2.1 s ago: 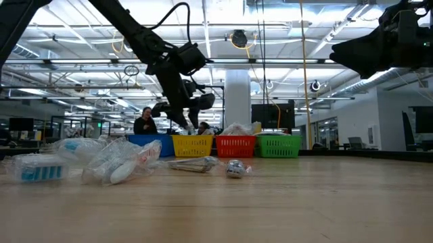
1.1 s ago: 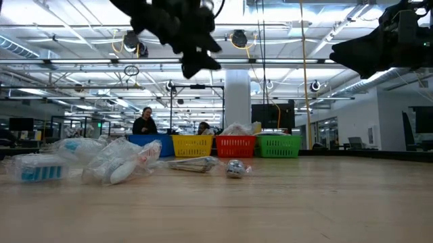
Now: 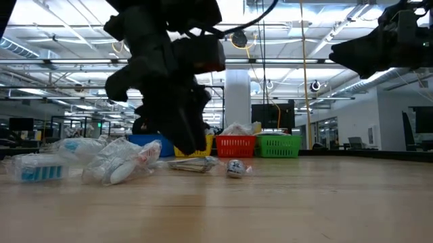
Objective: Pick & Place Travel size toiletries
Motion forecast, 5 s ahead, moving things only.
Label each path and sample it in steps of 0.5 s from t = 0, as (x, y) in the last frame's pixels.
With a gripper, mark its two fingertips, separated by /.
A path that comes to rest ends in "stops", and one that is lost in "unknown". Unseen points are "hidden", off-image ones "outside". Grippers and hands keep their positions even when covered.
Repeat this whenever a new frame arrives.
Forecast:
bagged long metal nail clipper: (191, 164) (191, 164) (194, 156) (201, 106) (195, 86) (182, 92) (174, 99) (184, 116) (194, 134) (194, 135) hidden
robot's left gripper: (205, 150)/(194, 153) (205, 168)/(193, 173) (201, 164)/(199, 164) (214, 96)/(212, 95) (207, 79)/(206, 78) (196, 86)/(196, 85) (177, 95)/(179, 94) (190, 108)/(193, 107) (195, 133)/(199, 132) (195, 133)/(200, 132) (194, 130)/(204, 128)

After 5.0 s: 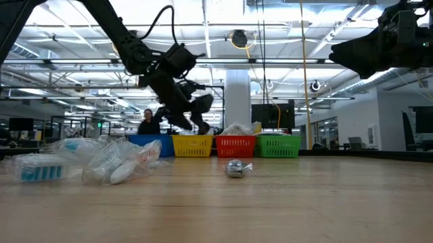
bagged small metal nail clipper: (237, 169) (237, 169) (237, 169) (237, 169) (237, 169) (236, 169) (235, 168) (238, 153) (240, 114) (238, 93) (235, 75)
robot's left gripper: (194, 130)/(204, 128) (217, 94)/(223, 88) (217, 70)/(217, 59) (189, 58)/(187, 46) (188, 60)/(187, 48) (188, 62)/(187, 50) (188, 64)/(187, 52) (187, 65)/(187, 53) (197, 75)/(200, 62) (230, 78)/(236, 65) (231, 82)/(238, 68)
robot's right gripper: (331, 54)/(329, 60) (331, 54)/(329, 60) (332, 49)/(329, 61) (330, 49)/(327, 62) (304, 92)/(298, 97) (254, 126)/(235, 122) (261, 173)/(243, 167) (258, 166)/(254, 165) (246, 110)/(245, 108) (242, 76)/(244, 74) (241, 72)/(242, 70)

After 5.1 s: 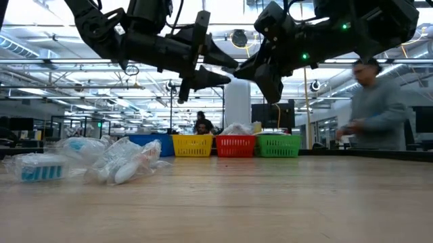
bagged small metal nail clipper: (235, 72) (233, 71) (233, 71) (235, 72) (216, 82) (198, 92) (190, 104) (190, 117) hidden hidden hidden
robot's left gripper: (233, 80)/(239, 66) (238, 73)/(245, 60) (240, 70)/(241, 68) (240, 70)/(241, 68) (218, 77)/(219, 76) (197, 87)/(199, 87) (189, 98)/(191, 97) (200, 114)/(202, 114) (190, 117)/(201, 118) (189, 99)/(199, 93) (130, 105)/(146, 96)
robot's right gripper: (241, 72)/(242, 70) (240, 72)/(241, 70) (240, 72)/(242, 70) (245, 81)/(252, 70) (278, 61)/(273, 60) (346, 22)/(322, 42) (363, 25)/(341, 43) (362, 24)/(341, 42) (362, 25)/(341, 43) stops

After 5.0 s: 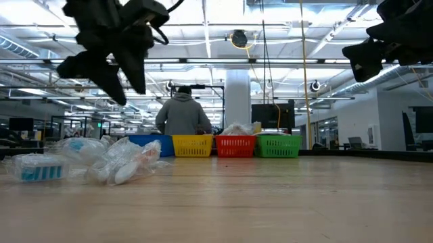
bagged blue and white toothbrush: (78, 151) (80, 151) (81, 152) (85, 142) (102, 110) (122, 88) (146, 82) (160, 85) (157, 101) (154, 120) (153, 134)
robot's left gripper: (130, 105)/(146, 96) (97, 156)/(118, 152) (81, 169)/(102, 168) (90, 168)/(95, 168) (109, 139)/(110, 139) (146, 77)/(147, 76) (165, 86)/(165, 85) (173, 75)/(174, 75) (162, 101)/(163, 101) (160, 129)/(161, 129) (159, 133)/(161, 133)
robot's right gripper: (362, 28)/(341, 46) (362, 29)/(341, 47) (362, 29)/(341, 47) (362, 31)/(341, 48) (362, 31)/(342, 49) (363, 33)/(342, 50) (379, 36)/(353, 53) (391, 29)/(364, 46) (384, 44)/(361, 59) stops

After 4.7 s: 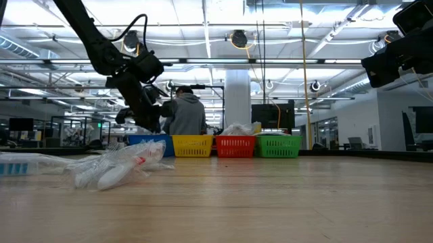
bagged blue-bristled toothbrush: (39, 164) (39, 164) (39, 164) (39, 164) (39, 164) (41, 164) (46, 163) (93, 127) (141, 90) (170, 118) (162, 93)
bagged red and white toothbrush: (130, 166) (130, 166) (130, 166) (130, 166) (130, 166) (130, 166) (131, 165) (166, 166) (202, 167) stops
bagged teal and white toothbrush: (108, 166) (108, 166) (108, 166) (108, 166) (108, 166) (110, 166) (113, 165) (151, 163) (189, 161) stops
robot's left gripper: (159, 133)/(160, 133) (157, 133)/(164, 132) (164, 104)/(175, 101) (137, 79)/(136, 61) (69, 162)/(62, 154) (44, 185)/(38, 187) (45, 186)/(45, 186) (93, 129)/(93, 129) (136, 97)/(136, 97) (167, 124)/(167, 124) (167, 100)/(167, 100)

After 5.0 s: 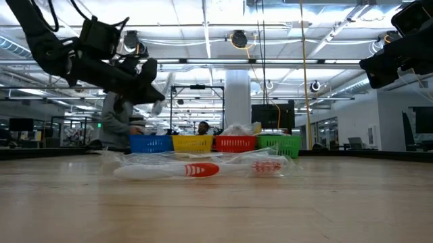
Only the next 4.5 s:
bagged blue-bristled toothbrush: (162, 93) (157, 105) (155, 120) (157, 132) (156, 138) (156, 138) (156, 138) (156, 138) (156, 138) hidden
robot's left gripper: (167, 100)/(167, 100) (147, 116)/(147, 116) (163, 123)/(163, 123) (167, 136)/(170, 136) (163, 138)/(175, 135) (181, 104)/(193, 96) (212, 56)/(211, 35) (218, 111)/(223, 113) (210, 143)/(216, 148) (186, 153)/(190, 167)

